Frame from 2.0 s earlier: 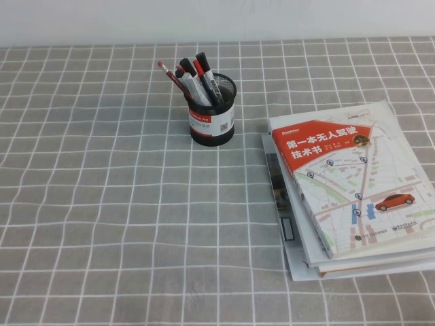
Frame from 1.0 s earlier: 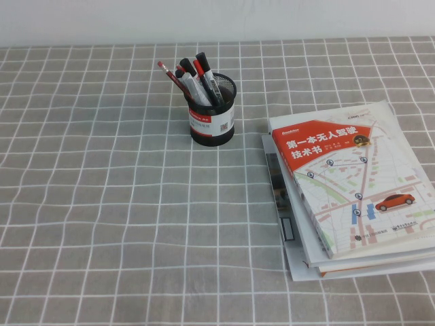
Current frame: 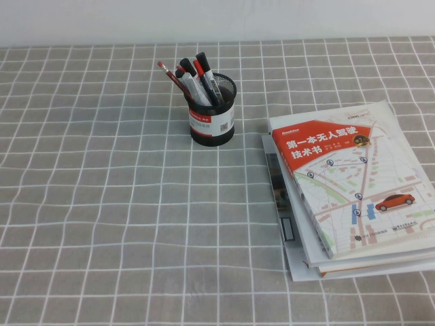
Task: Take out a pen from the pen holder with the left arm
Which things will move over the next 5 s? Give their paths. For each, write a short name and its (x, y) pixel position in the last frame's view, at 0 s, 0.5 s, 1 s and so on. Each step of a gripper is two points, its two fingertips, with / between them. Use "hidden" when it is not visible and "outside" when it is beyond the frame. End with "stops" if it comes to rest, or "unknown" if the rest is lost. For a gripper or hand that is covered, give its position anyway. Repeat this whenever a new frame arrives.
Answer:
black robot gripper: outside outside outside (156, 39)/(173, 58) (152, 42)/(171, 60) (152, 44)/(171, 62) (155, 45)/(174, 63) (158, 46)/(176, 65) (164, 47)/(181, 66) (172, 48)/(189, 68) (171, 50)/(188, 67)

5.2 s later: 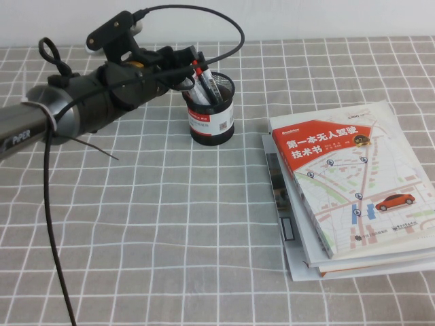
white marker with black cap: (200, 93) (194, 87) (192, 63) (201, 46) (213, 110) (232, 188) (249, 205) (249, 205) (258, 211) (263, 214) (263, 214)
black robot gripper: (170, 51)/(186, 67) (170, 50)/(180, 56) (167, 27)/(177, 30) (179, 6)/(192, 7) (205, 62)/(217, 65) (233, 138)/(243, 143) (250, 156)/(258, 162) (249, 144)/(256, 154) (251, 117)/(254, 134) (229, 113)/(229, 141) (172, 146)/(170, 187)

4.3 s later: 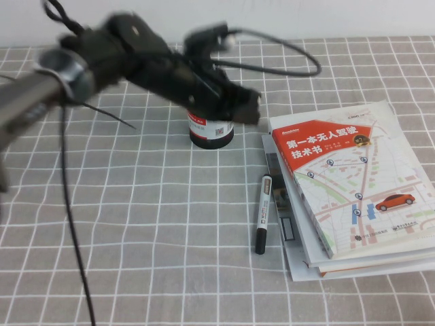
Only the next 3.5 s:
black robot gripper: (251, 101)/(253, 122) (194, 133)/(194, 169) (138, 165)/(135, 215) (87, 191)/(86, 255) (23, 246)/(33, 325) outside outside outside

